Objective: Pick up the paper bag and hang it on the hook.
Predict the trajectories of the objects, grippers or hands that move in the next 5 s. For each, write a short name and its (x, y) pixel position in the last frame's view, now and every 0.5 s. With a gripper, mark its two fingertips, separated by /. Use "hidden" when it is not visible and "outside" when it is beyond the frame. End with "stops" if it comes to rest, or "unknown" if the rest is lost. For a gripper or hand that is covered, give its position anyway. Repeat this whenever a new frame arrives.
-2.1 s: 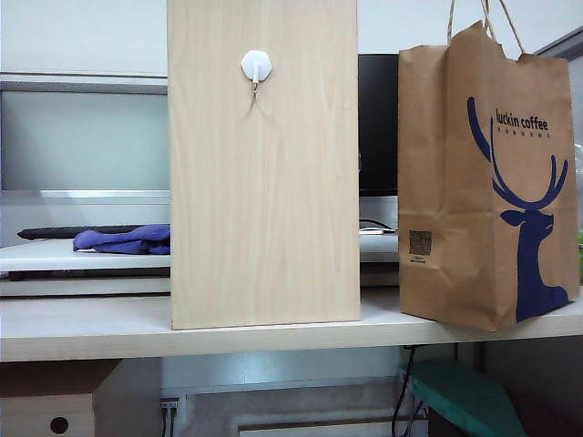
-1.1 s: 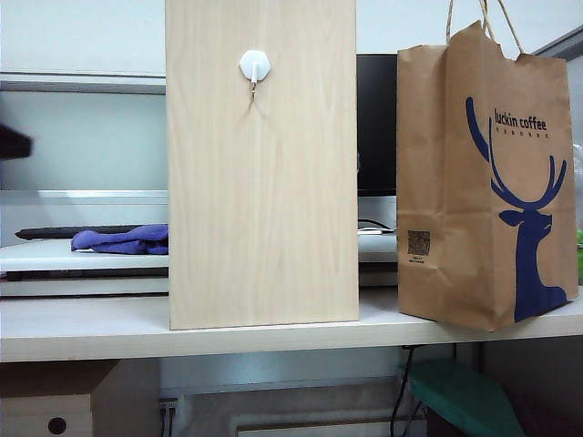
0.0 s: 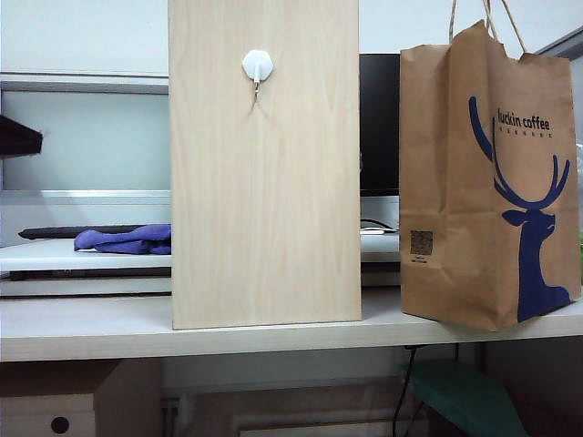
brown paper bag: (488, 182) (488, 182) (496, 180) (537, 132) (479, 180) (265, 227) (216, 233) (256, 234) (282, 233) (314, 254) (277, 271)
robot's right gripper: outside (484, 2)/(518, 2) (487, 38)/(495, 38) outside outside outside (249, 53)/(254, 54) (266, 44)/(271, 45) outside (326, 36)/(331, 37) (269, 86)/(274, 87)

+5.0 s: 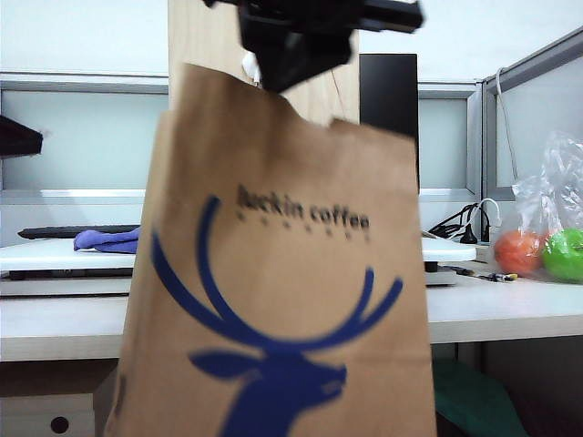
brown paper bag: (277, 271) (271, 276) (239, 274) (248, 276) (215, 282) (247, 300) (260, 305) (275, 312) (242, 320) (249, 320) (249, 320)
robot's left gripper: (42, 144)/(42, 144) (42, 145)/(42, 145) (42, 144)/(42, 144) (42, 144)/(42, 144) (42, 145)/(42, 145) (42, 144)/(42, 144) (42, 144)/(42, 144) (42, 145)/(42, 145) (42, 144)/(42, 144) (36, 147)/(36, 147) outside
robot's right gripper: (270, 87)/(276, 88) (247, 90)/(252, 91) (230, 92)/(236, 93) (227, 101)/(231, 102) (216, 97)/(220, 98) (231, 151)/(236, 151) (234, 158)/(238, 158) (233, 199)/(240, 200) (230, 142)/(254, 147) outside outside

